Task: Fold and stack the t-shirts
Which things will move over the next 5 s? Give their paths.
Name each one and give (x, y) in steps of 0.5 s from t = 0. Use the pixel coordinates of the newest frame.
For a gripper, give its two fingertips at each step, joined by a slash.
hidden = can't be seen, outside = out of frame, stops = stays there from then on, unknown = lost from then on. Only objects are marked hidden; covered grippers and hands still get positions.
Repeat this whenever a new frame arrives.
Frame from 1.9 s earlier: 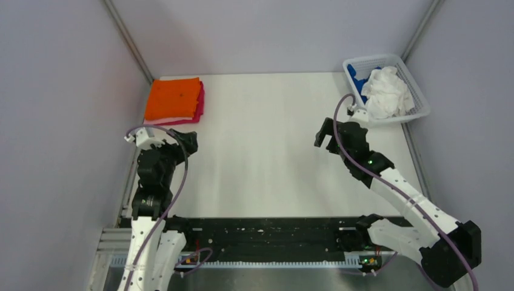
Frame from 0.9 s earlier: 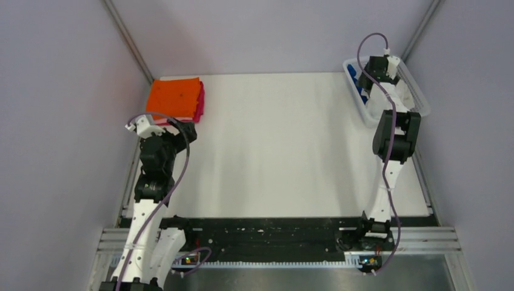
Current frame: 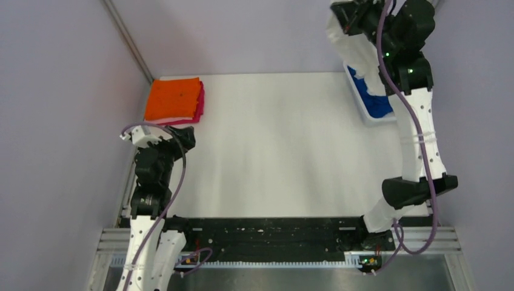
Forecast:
white t-shirt with brushstroke print: (363, 53) (270, 124) (262, 149) (265, 151) (263, 148) (274, 60) (279, 105) (275, 147) (277, 148) (275, 143) (263, 143)
robot's left gripper: (173, 138)/(191, 126) (179, 146)/(195, 134) (196, 154)/(212, 141) (217, 137)/(228, 127) (230, 123)/(230, 123) (194, 11)/(194, 11) (208, 120)/(208, 119) (194, 167)/(210, 153) (227, 180)/(243, 167) (236, 114)/(249, 102) (225, 110)/(241, 100)
robot's right gripper: (334, 5)/(334, 5) (290, 60)/(290, 60) (333, 135)/(354, 143) (331, 146)/(350, 156) (330, 143)/(330, 143) (361, 9)/(361, 9) (340, 117)/(340, 117) (324, 163)/(344, 170) (296, 140)/(314, 145) (260, 170)/(278, 170) (264, 142)/(282, 143)

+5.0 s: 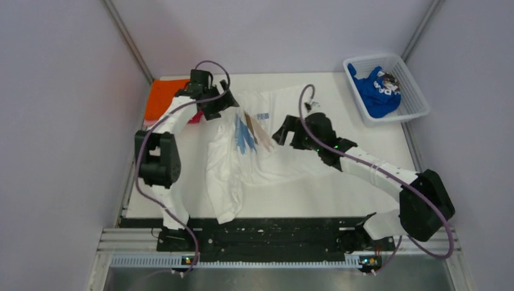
white t-shirt with brushstroke print: (262, 143) (262, 143) (262, 143) (262, 143) (263, 138) (261, 124) (259, 149) (264, 168) (271, 165) stops
robot's left gripper: (222, 115)/(238, 105) (213, 204)/(230, 197) (216, 223)/(227, 218) (224, 213)/(224, 213) (217, 177)/(217, 177) (162, 106)/(162, 106) (75, 69)/(75, 69) (193, 47)/(193, 47) (224, 86)/(224, 86) (225, 100)/(225, 100) (219, 130)/(219, 130)
robot's right gripper: (273, 137)/(291, 141) (320, 156)/(340, 165) (323, 159)/(343, 167) (325, 165)/(340, 172) (329, 162)/(329, 162) (360, 89)/(360, 89) (427, 77)/(427, 77) (370, 85)/(370, 85) (344, 114)/(344, 114) (341, 111)/(341, 111) (346, 120)/(346, 120)

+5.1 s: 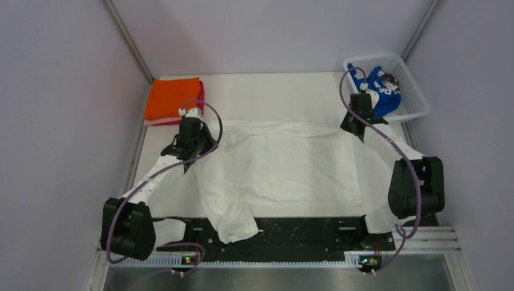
white t-shirt with brushstroke print: (271, 169) (271, 171) (271, 171) (271, 167) (269, 149) (269, 142) (269, 141) (269, 141) (269, 141) (269, 142) (271, 145)
robot's left gripper: (216, 143)/(216, 143) (213, 171)/(214, 171) (202, 172)/(221, 161) (218, 151)/(235, 139) (220, 116)/(234, 104) (212, 130)/(230, 119) (209, 206)/(226, 199) (219, 200)/(221, 199) (220, 199)/(220, 199) (221, 207)/(221, 207) (230, 204)/(230, 204)
robot's right gripper: (348, 125)/(348, 125) (351, 130)/(351, 130) (346, 124)/(366, 135) (321, 133)/(338, 142) (318, 105)/(334, 115) (326, 117)/(345, 126) (342, 153)/(360, 167) (344, 166)/(359, 181) (346, 172)/(349, 176) (348, 173)/(348, 173) (350, 179)/(350, 179)

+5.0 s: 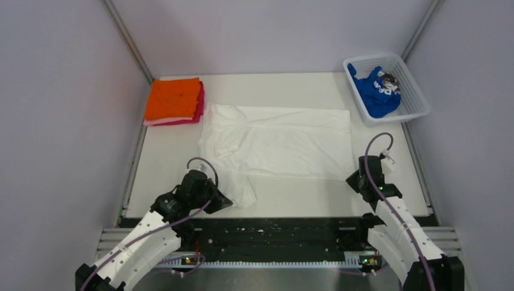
white t-shirt with brushstroke print: (271, 145) (273, 138) (275, 132) (275, 130) (275, 128) (273, 128) (269, 134) (268, 136) (268, 136) (268, 138) (270, 150)
robot's left gripper: (231, 202)/(231, 202) (231, 133)/(231, 133) (223, 105)/(223, 105) (218, 101)/(230, 93) (230, 124)/(246, 113) (245, 104)/(256, 92) (269, 90)/(277, 79) (244, 92)/(259, 83) (230, 196)/(246, 191) (244, 196)/(244, 196) (245, 205)/(245, 205)
robot's right gripper: (350, 179)/(350, 179) (348, 149)/(348, 149) (349, 129)/(349, 129) (341, 117)/(355, 130) (315, 106)/(333, 114) (302, 135)/(319, 142) (259, 177)/(277, 177) (271, 165)/(291, 167) (288, 192)/(304, 195) (291, 195)/(292, 196) (294, 209)/(294, 209)

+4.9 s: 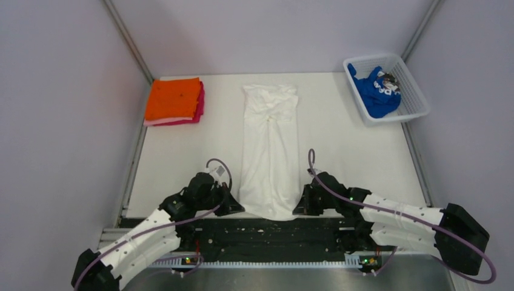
white t-shirt with brushstroke print: (270, 152) (270, 134) (270, 129) (270, 125) (270, 125) (270, 125) (270, 125) (271, 129) (277, 146) (279, 152) (278, 153)
robot's left gripper: (243, 209)/(243, 209) (251, 155)/(251, 155) (248, 128)/(248, 128) (242, 124)/(251, 118) (232, 137)/(247, 127) (241, 167)/(248, 162) (244, 166)/(244, 166) (245, 167)/(245, 167) (243, 193)/(243, 193) (231, 196)/(246, 191) (243, 191)/(243, 191)
robot's right gripper: (294, 212)/(294, 212) (290, 161)/(290, 161) (292, 134)/(292, 134) (290, 123)/(294, 126) (292, 131)/(305, 138) (291, 159)/(298, 162) (292, 162)/(298, 166) (294, 167)/(294, 167) (293, 197)/(293, 197) stops

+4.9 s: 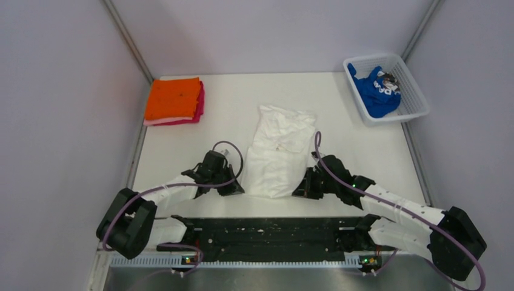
white t-shirt with brushstroke print: (279, 152) (274, 158) (276, 146) (277, 137) (278, 140) (278, 141) (245, 126) (188, 93) (185, 86) (173, 91) (176, 94)
robot's left gripper: (243, 191)/(243, 191) (239, 187)/(239, 187) (249, 121)/(249, 121) (250, 105)/(257, 102) (245, 124)/(262, 119) (260, 133)/(260, 133) (225, 110)/(225, 110) (180, 73)/(180, 73) (177, 65)/(178, 65) (151, 77)/(153, 78) (144, 75)/(167, 71)
robot's right gripper: (293, 194)/(293, 194) (296, 194)/(296, 194) (309, 140)/(309, 140) (308, 119)/(311, 120) (310, 117)/(326, 124) (325, 123)/(343, 131) (328, 125)/(347, 133) (329, 126)/(348, 134) (331, 126)/(350, 134) (334, 126)/(353, 135) (336, 129)/(356, 138)

